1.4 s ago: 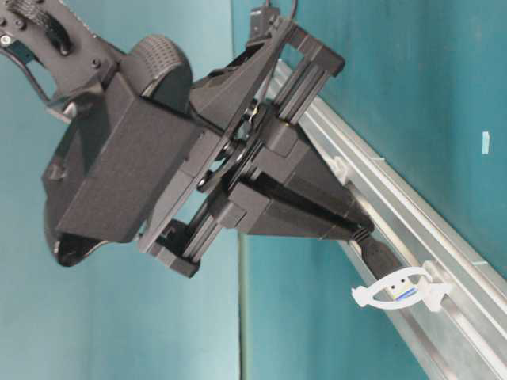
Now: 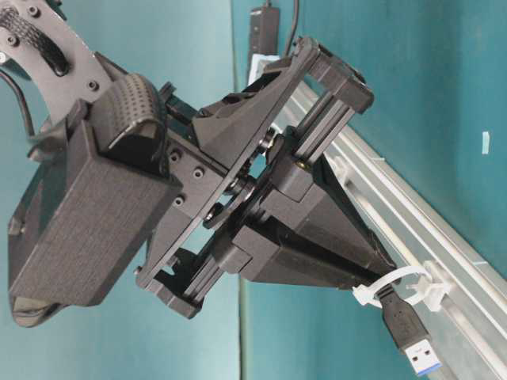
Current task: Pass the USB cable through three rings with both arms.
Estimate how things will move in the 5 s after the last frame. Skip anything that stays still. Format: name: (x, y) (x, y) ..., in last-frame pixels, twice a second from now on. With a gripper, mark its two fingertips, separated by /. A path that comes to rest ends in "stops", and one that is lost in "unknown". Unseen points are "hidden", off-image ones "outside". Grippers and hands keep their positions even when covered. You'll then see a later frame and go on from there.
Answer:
black USB cable: (314, 192) (314, 192) (314, 192) (315, 192) (315, 192) (315, 192) (318, 194) (325, 202) (321, 203) (314, 203) (314, 197)
left gripper: (377, 287)/(395, 269) (377, 287)/(395, 269) (376, 287)/(393, 270) (378, 286)/(396, 268) (379, 285)/(397, 267) (379, 284)/(398, 266) (370, 293)/(417, 250) (344, 271)/(395, 229) (326, 251)/(374, 217) (310, 234)/(357, 208) (307, 230)/(354, 203)
right gripper: outside (350, 351)/(379, 360) (388, 310)/(411, 313) (399, 311)/(420, 322) (408, 316)/(427, 330) (414, 318)/(432, 334) (421, 325)/(439, 342) (433, 353)/(450, 366) outside outside outside

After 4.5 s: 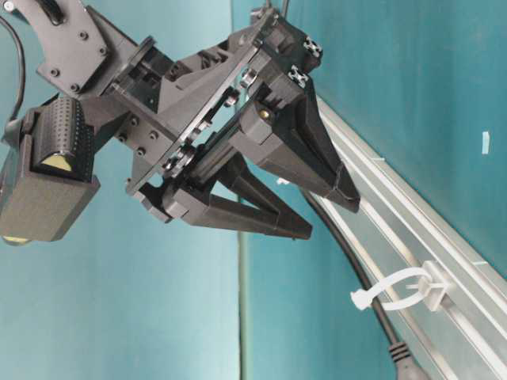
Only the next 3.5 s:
left gripper: (310, 234)/(357, 208) (307, 230)/(354, 203) (303, 229)/(349, 203) (302, 227)/(346, 208) (176, 230)/(199, 220) (99, 231)/(109, 226) outside outside

